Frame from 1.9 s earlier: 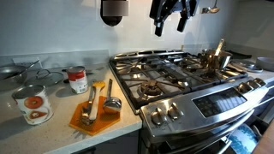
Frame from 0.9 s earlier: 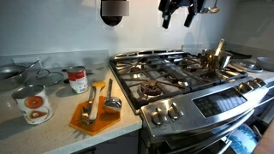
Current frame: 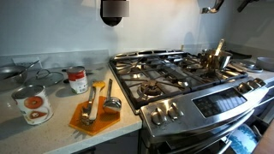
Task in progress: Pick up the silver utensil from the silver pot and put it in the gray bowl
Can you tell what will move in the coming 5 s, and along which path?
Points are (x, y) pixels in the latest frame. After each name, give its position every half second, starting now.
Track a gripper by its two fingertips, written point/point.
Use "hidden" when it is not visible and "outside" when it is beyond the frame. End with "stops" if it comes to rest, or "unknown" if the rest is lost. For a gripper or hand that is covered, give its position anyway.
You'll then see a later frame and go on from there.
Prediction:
gripper: (237, 11)/(217, 10) (240, 11)/(219, 9) (258, 17)/(236, 15) (265, 29)/(244, 24) (263, 30)/(242, 26) (260, 31)/(241, 27) (248, 39)/(232, 35) (236, 43)/(221, 39) (230, 47)/(217, 43) (223, 49)/(216, 47) (220, 48)/(218, 47)

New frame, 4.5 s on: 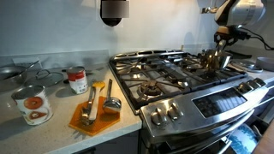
silver ladle: (215, 54) (215, 54) (218, 52) (220, 47) (223, 43) (222, 44) (223, 47) (223, 47) (223, 46) (226, 42) (241, 31)
gripper: (223, 49)/(216, 47) (220, 48)/(218, 47) (222, 44)/(221, 44) (226, 37)/(226, 37) (233, 27)/(232, 27) (230, 30)/(230, 30) (232, 37)/(231, 36) (234, 35)/(233, 35) (232, 33)/(231, 33) (235, 23)/(234, 23) (247, 8)/(246, 8)

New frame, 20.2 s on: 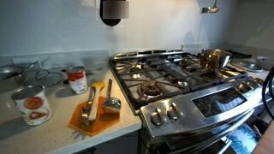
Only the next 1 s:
gripper: outside outside/(272, 46) outside

